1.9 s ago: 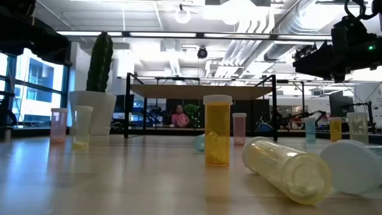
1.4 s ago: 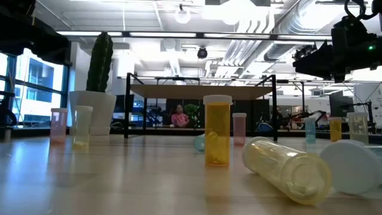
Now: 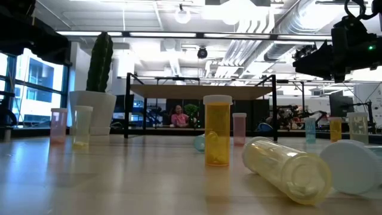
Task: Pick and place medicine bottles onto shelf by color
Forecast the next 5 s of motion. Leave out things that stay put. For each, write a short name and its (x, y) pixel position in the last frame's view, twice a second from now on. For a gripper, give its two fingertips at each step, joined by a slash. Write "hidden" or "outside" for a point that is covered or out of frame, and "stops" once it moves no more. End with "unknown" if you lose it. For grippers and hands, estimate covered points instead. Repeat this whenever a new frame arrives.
robot's left gripper: (66, 44)/(41, 35) (66, 44)/(41, 34) (66, 44)/(41, 34) (66, 44)/(41, 34) (66, 44)/(41, 34) (74, 41)/(55, 31) (75, 35)/(57, 22) (80, 39)/(65, 27) stops
robot's right gripper: (293, 66)/(295, 70) (293, 66)/(295, 70) (293, 66)/(295, 70) (293, 66)/(295, 71) (293, 66)/(295, 70) (292, 58)/(294, 64) (292, 35)/(292, 46) (278, 28)/(276, 41) (256, 42)/(255, 50) (242, 73)/(243, 79) (235, 99)/(237, 101)

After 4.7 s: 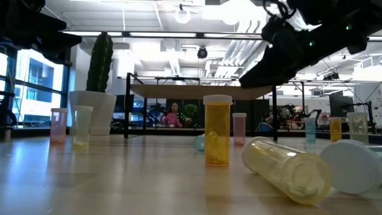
pink medicine bottle: (239, 130) (239, 130) (239, 130) (234, 119) (227, 106) (229, 80) (238, 46) (237, 63) (236, 80) (237, 84) (237, 84)
robot's right gripper: (239, 85)/(240, 89) (234, 106)/(236, 108) (236, 119)/(238, 119) (236, 118)/(237, 119) (231, 109)/(231, 110) (224, 59)/(226, 62) (239, 37)/(242, 39) (239, 48)/(242, 49) (233, 75)/(236, 76) (233, 80)/(236, 81) (233, 81)/(239, 82)

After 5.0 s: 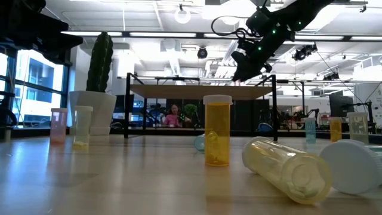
pale yellow medicine bottle: (82, 126) (82, 126) (82, 126) (82, 126) (82, 126) (82, 126) (82, 126) (82, 126) (88, 120) (114, 89) (141, 57)
robot's left gripper: (81, 40)/(67, 28) (82, 40)/(68, 28) (82, 26)/(68, 11) (87, 15)/(73, 3) (91, 42)/(73, 34) (90, 84)/(73, 77) (92, 104)/(76, 100) (92, 119)/(76, 116) (94, 117)/(80, 115) (93, 115)/(84, 113) (150, 56)/(147, 54)
robot's right gripper: (233, 81)/(239, 82) (231, 69)/(238, 71) (228, 38)/(233, 43) (226, 21)/(229, 29) (226, 19)/(229, 27) (227, 21)/(230, 29) (228, 23)/(231, 31) stops

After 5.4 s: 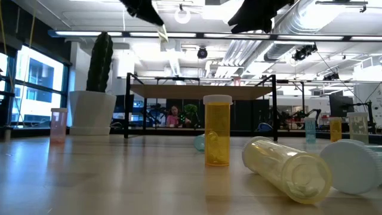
pale yellow medicine bottle: (162, 32) (163, 43) (161, 66) (158, 82) stops
robot's left gripper: (161, 24)/(162, 24) (162, 31)/(164, 30) (163, 66)/(165, 65) (159, 77)/(161, 76) (160, 79)/(163, 78) (158, 80)/(160, 79) (157, 81)/(160, 79) (157, 77)/(160, 75) (156, 57)/(159, 54) (155, 47)/(157, 41) (149, 49)/(147, 37)
robot's right gripper: (228, 26)/(231, 33) (224, 40)/(229, 45) (224, 40)/(229, 45) (225, 40)/(229, 45) (225, 40)/(229, 45) (225, 40)/(229, 45) (225, 40)/(229, 44) (224, 40)/(229, 44) (223, 36)/(226, 42) (231, 26)/(230, 36) (238, 32)/(232, 42)

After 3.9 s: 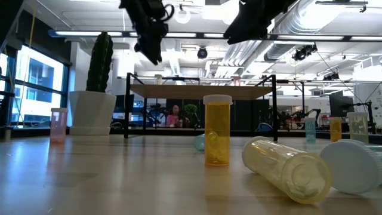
amber medicine bottle: (217, 130) (217, 130) (217, 130) (217, 130) (217, 130) (217, 130) (217, 130) (217, 130) (217, 130) (206, 96) (191, 54)
robot's left gripper: (156, 63)/(159, 60) (157, 44)/(159, 38) (151, 50)/(150, 40) (139, 48)/(135, 34) (126, 36)/(119, 19) (118, 27)/(108, 7) stops
robot's right gripper: (224, 37)/(227, 43) (228, 29)/(228, 38) (238, 28)/(232, 39) (231, 28)/(221, 42) (221, 29)/(207, 47) (223, 70)/(208, 81) (224, 72)/(208, 83) (224, 92)/(208, 99) (223, 99)/(207, 105) (219, 106)/(210, 109) (193, 41)/(190, 47)

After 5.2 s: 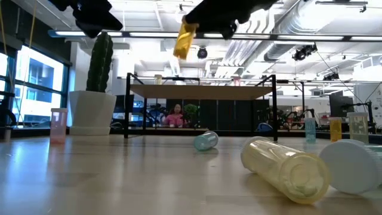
amber medicine bottle: (186, 37) (199, 44) (213, 51) (214, 65) (212, 80) (211, 83) (211, 83) (211, 83) (211, 83) (211, 83) hidden
robot's left gripper: (121, 27)/(110, 11) (139, 40)/(136, 38) (142, 48)/(140, 45) (139, 52)/(137, 49) (139, 52)/(137, 48) (139, 52)/(137, 48) (139, 52)/(137, 48) (139, 52)/(137, 48) (139, 53)/(139, 46) (173, 50)/(178, 38) (193, 89)/(203, 81)
robot's right gripper: (186, 22)/(186, 28) (201, 32)/(203, 35) (214, 45)/(217, 47) (209, 67)/(212, 68) (208, 78)/(211, 79) (208, 78)/(212, 79) (207, 78)/(212, 79) (210, 64)/(214, 66) (212, 50)/(216, 52) (221, 37)/(225, 40) (223, 39)/(227, 41)

